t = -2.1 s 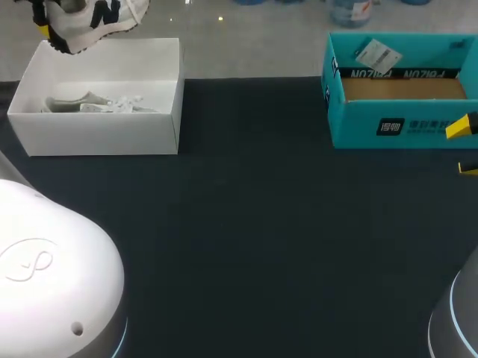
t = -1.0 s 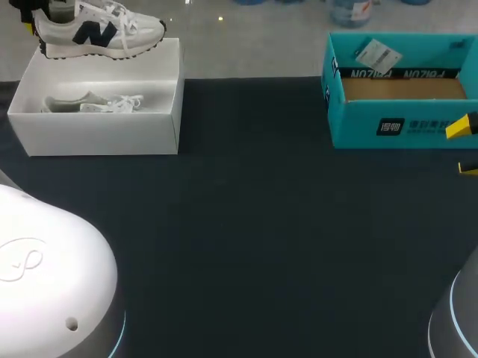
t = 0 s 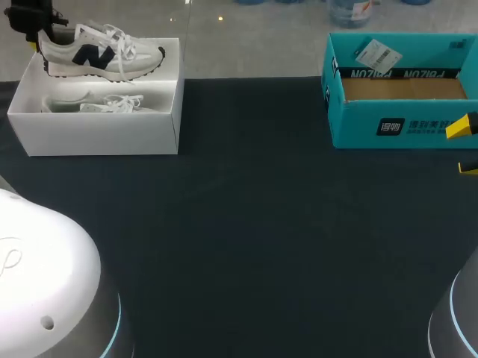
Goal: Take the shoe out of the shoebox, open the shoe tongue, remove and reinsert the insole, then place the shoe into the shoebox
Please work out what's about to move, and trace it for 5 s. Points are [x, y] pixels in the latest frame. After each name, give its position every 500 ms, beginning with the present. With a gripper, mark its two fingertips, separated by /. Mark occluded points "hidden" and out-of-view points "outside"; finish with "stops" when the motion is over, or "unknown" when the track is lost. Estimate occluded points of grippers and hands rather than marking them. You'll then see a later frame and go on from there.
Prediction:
white sneaker with black logo: [101, 54] [106, 67] [111, 77] [115, 85] stops
robot's left gripper: [46, 51]/[39, 50] [54, 66]/[48, 64] [63, 78]/[57, 78] [67, 87]/[61, 86] [75, 72]/[51, 71] [68, 61]/[35, 59] [62, 46]/[27, 45] [49, 54]/[15, 53] [42, 68]/[6, 67] [41, 87]/[5, 86] [52, 87]/[16, 85]

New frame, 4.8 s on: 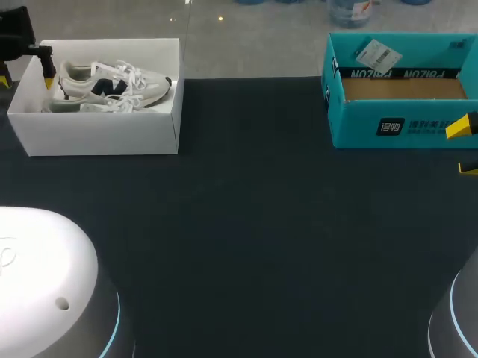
robot's left gripper: [47, 88]/[11, 86] [52, 89]/[16, 88] [51, 87]/[15, 86] [55, 85]/[20, 82] [58, 83]/[23, 80] [63, 90]/[32, 87] [50, 95]/[34, 93] [53, 103]/[35, 101] [54, 110]/[38, 108] [59, 118]/[42, 117] [54, 118]/[45, 117]

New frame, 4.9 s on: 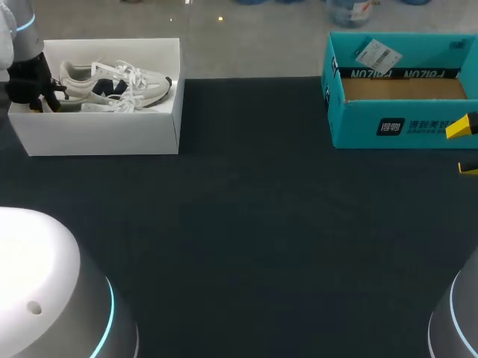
white sneaker with black logo: [102, 119] [100, 111] [91, 88] [86, 67] [85, 58] [85, 59] [84, 59] [93, 62] [108, 76] [128, 94] [159, 117]
robot's left gripper: [55, 118]/[45, 117] [48, 115]/[44, 114] [36, 91]/[31, 90] [28, 63]/[23, 63] [27, 58]/[21, 57] [27, 58]/[21, 57] [25, 59]/[19, 59] [30, 61]/[24, 60] [41, 74]/[35, 73] [55, 93]/[48, 92] [84, 117]/[77, 116]

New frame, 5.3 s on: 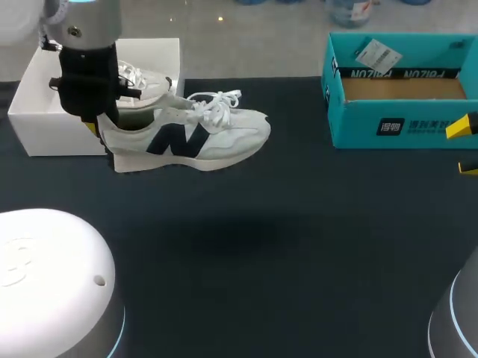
white sneaker with black logo: [184, 133] [216, 154] [233, 182] [244, 208] [246, 230] stops
robot's left gripper: [106, 133]/[99, 132] [138, 155]/[130, 154] [165, 169]/[159, 168] [170, 194]/[163, 193] [178, 217]/[172, 216] [179, 224]/[173, 223] [192, 225]/[165, 220] [189, 195]/[148, 203] [181, 184]/[143, 204] [183, 175]/[148, 200] [168, 162]/[144, 191]

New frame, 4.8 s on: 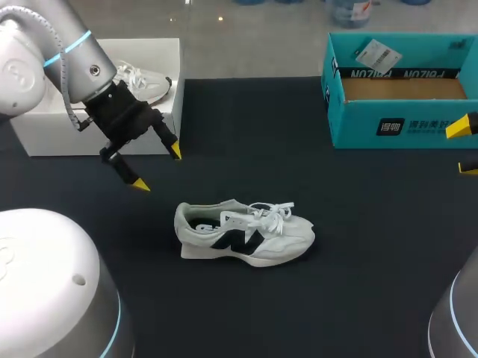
robot's left gripper: [177, 161]/[149, 189] [156, 172]/[141, 203] [147, 180]/[146, 211] [141, 183]/[144, 214] [143, 200]/[145, 228] [149, 207]/[151, 236] [154, 212]/[154, 241] [161, 214]/[157, 243] [166, 216]/[159, 244] [177, 217]/[170, 247] [188, 220]/[182, 250]

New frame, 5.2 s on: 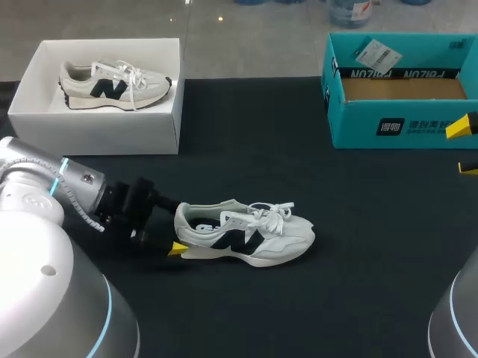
robot's left gripper: [191, 220]/[186, 250] [198, 221]/[195, 251] stops
robot's right gripper: [446, 137]/[458, 167] [446, 137]/[458, 167] [446, 137]/[458, 167] [446, 137]/[458, 167] [446, 137]/[458, 167] [433, 141]/[448, 170] [360, 146]/[386, 171] [300, 147]/[329, 172] [256, 163]/[290, 186] [235, 179]/[273, 198] [233, 196]/[272, 212]

